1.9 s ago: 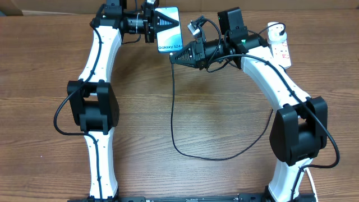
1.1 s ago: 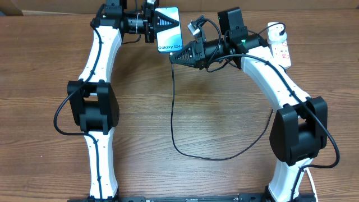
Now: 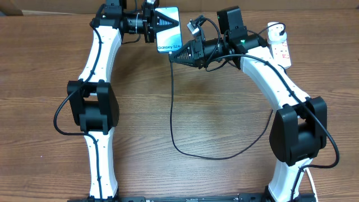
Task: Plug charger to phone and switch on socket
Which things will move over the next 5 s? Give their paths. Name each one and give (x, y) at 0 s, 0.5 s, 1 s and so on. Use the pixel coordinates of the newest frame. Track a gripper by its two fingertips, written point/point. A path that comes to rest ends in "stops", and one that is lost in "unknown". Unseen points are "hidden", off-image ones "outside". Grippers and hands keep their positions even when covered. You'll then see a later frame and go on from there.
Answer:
Galaxy S24+ phone: (168, 30) (168, 30) (168, 30) (168, 30) (168, 30) (168, 29) (166, 28) (160, 22) stops
black charger cable plug: (171, 55) (171, 56) (171, 56) (170, 56) (170, 56) (170, 55) (172, 57) (180, 71) (182, 86) (189, 88) (191, 87)
robot's left gripper: (178, 24)/(178, 24) (178, 24)/(178, 24) (178, 24)/(178, 24) (178, 24)/(178, 24) (178, 24)/(178, 24) (177, 24)/(177, 24) (177, 23)/(177, 23) (167, 13)/(167, 13) stops
robot's right gripper: (172, 60)/(172, 60) (172, 60)/(172, 60) (172, 60)/(172, 60) (172, 60)/(172, 60) (172, 60)/(172, 60) (172, 58)/(172, 58) (172, 60)/(172, 60) (182, 74)/(182, 74) (183, 88)/(184, 88) (182, 89)/(192, 91) (182, 88)/(196, 90)

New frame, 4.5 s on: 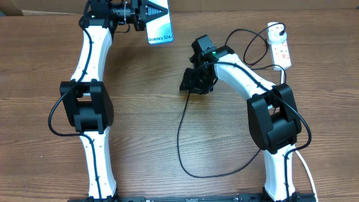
Galaxy S24+ phone: (159, 21) (159, 21) (159, 21) (159, 21) (159, 21) (159, 21) (161, 21) (171, 23) (174, 24) (180, 26) (181, 26)
black charger cable plug: (189, 88) (191, 87) (191, 89) (190, 91) (187, 91) (184, 89) (179, 76) (179, 72) (181, 66) (179, 62) (185, 58)
robot's left gripper: (166, 12)/(166, 12) (166, 12)/(166, 12) (166, 12)/(166, 12) (166, 12)/(166, 12) (166, 12)/(166, 12) (166, 12)/(166, 12) (168, 13)/(168, 13) (183, 18)/(183, 18) (184, 18)/(184, 18) (190, 21)/(190, 21) (191, 21)/(191, 21)
robot's right gripper: (182, 89)/(192, 91) (182, 88)/(196, 90) (188, 91)/(196, 94) (186, 92)/(192, 94) (185, 92)/(189, 94) (182, 95)/(182, 95) (179, 83)/(179, 83) (179, 82)/(179, 82) (181, 75)/(181, 75) (180, 71)/(180, 71) (184, 67)/(184, 67)

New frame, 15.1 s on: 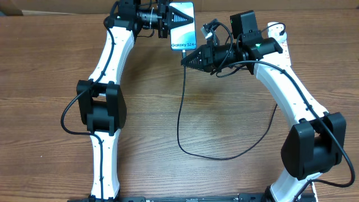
Galaxy S24+ phone: (183, 26) (182, 26) (182, 26) (182, 25) (181, 24) (181, 24) (181, 25) (179, 25) (175, 23) (173, 20) (166, 17)
black charger cable plug: (184, 54) (184, 54) (183, 54) (183, 52) (184, 51) (184, 51) (185, 51) (189, 50) (189, 49) (187, 51) (192, 66)
robot's left gripper: (192, 21)/(192, 21) (192, 21)/(192, 21) (192, 21)/(192, 21) (191, 20)/(191, 20) (191, 19)/(191, 19) (191, 19)/(191, 19) (190, 20)/(190, 20) (191, 20)/(191, 20) (182, 17)/(182, 17) (181, 15)/(181, 15) (172, 11)/(172, 11)
robot's right gripper: (184, 63)/(184, 63) (183, 63)/(183, 63) (183, 63)/(183, 63) (183, 60)/(183, 60) (184, 60)/(184, 60) (184, 59)/(184, 59) (192, 52)/(192, 52) (192, 53)/(192, 53) (193, 52)/(193, 52) (193, 59)/(193, 59) (193, 71)/(193, 71)

